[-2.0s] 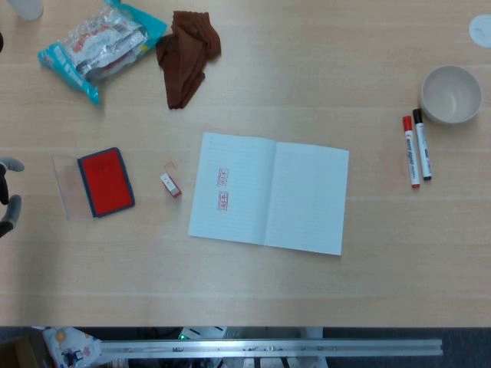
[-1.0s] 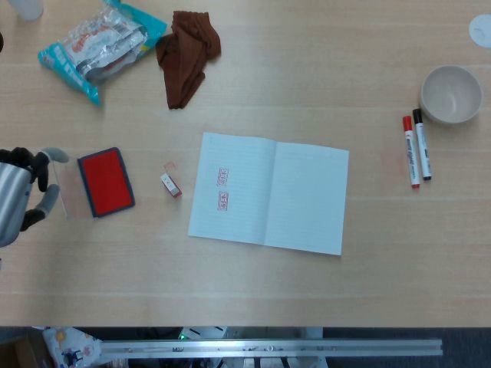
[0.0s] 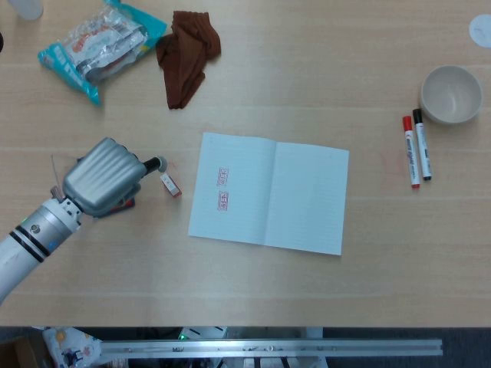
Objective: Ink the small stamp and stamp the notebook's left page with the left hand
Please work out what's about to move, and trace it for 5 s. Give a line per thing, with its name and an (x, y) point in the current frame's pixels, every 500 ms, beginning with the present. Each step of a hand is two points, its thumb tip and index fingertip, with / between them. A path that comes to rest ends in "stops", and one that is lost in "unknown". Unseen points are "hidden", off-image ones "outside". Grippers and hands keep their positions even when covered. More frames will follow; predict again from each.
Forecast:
five-fingered robot hand: (138, 186)/(163, 169) (146, 188)/(164, 175) (155, 188)/(172, 176) (162, 188)/(179, 174) (162, 189)/(178, 176) (162, 191)/(178, 178) (164, 192)/(180, 179) stops

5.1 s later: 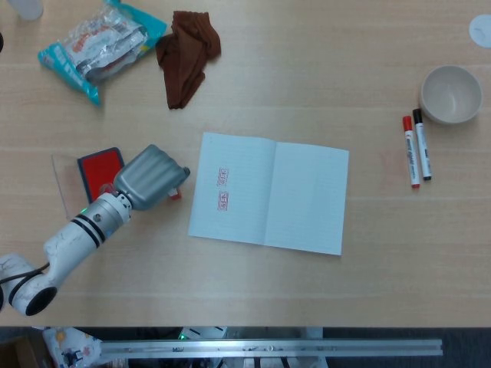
small red and white stamp: (171, 187) (151, 171) (110, 170) (107, 172) (109, 172) (115, 170) (142, 179) (186, 208) hidden hidden hidden
five-fingered robot hand: (166, 189)/(177, 181) (146, 173)/(156, 165) (103, 171)/(115, 163) (102, 173)/(114, 165) (104, 173)/(115, 166) (109, 172)/(120, 164) (136, 182)/(147, 173) (186, 213)/(197, 206) (214, 220)/(226, 214) (216, 229)/(227, 223) (216, 225)/(227, 220)

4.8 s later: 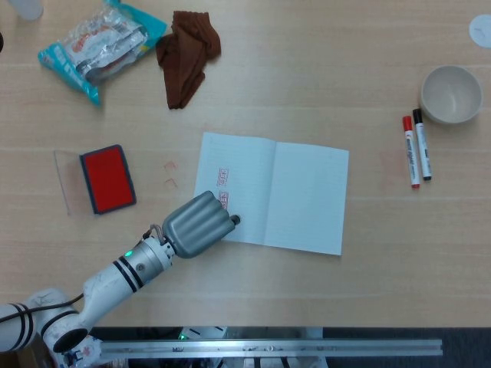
five-fingered robot hand: (216, 225)/(227, 220) (216, 225)/(227, 220) (216, 225)/(229, 219) (217, 222)/(229, 217) (208, 216)/(220, 210) (180, 211)/(192, 204) (172, 208)/(183, 200) (171, 205)/(182, 198) (170, 205)/(183, 198) (166, 209)/(195, 189) (102, 187)/(121, 158)

